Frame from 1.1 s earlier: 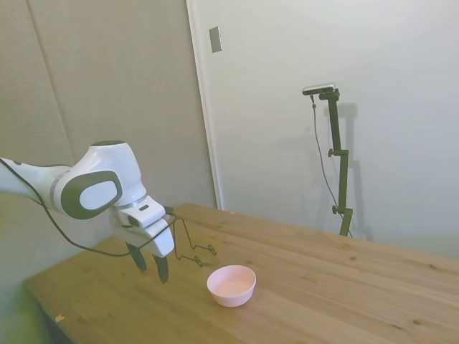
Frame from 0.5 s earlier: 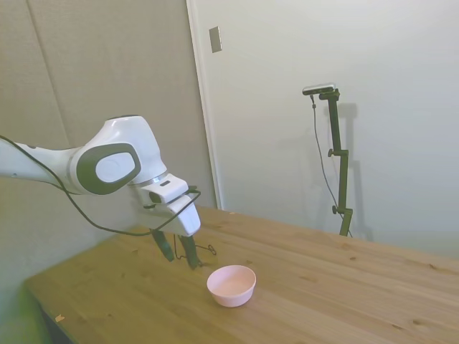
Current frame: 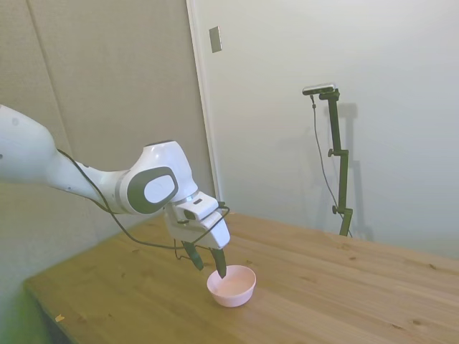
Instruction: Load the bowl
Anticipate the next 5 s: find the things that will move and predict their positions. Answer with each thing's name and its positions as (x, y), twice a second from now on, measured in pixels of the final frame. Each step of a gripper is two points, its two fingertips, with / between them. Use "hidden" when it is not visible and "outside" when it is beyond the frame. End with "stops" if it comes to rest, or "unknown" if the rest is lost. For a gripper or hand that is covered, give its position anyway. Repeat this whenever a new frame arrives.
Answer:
pink bowl: (232, 285) (232, 285) (232, 285) (233, 286) (230, 275) (219, 239) (209, 222) (202, 225) (196, 229) (192, 234) (190, 235)
gripper: (222, 272)/(201, 265) (230, 286)/(210, 278) (228, 288)/(213, 282) (223, 286)/(217, 283) (220, 272)/(220, 272) (202, 222)/(202, 222) (198, 211)/(198, 211) (189, 215)/(189, 215) (184, 217)/(184, 217) (181, 221)/(181, 221) (179, 223)/(179, 223)

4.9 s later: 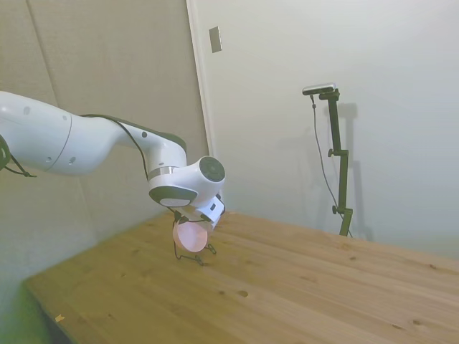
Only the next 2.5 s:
gripper: (179, 222)/(179, 222) (180, 224)/(180, 224) (182, 227)/(182, 227) (188, 227)/(180, 221) (201, 217)/(183, 205) (199, 226)/(179, 213)

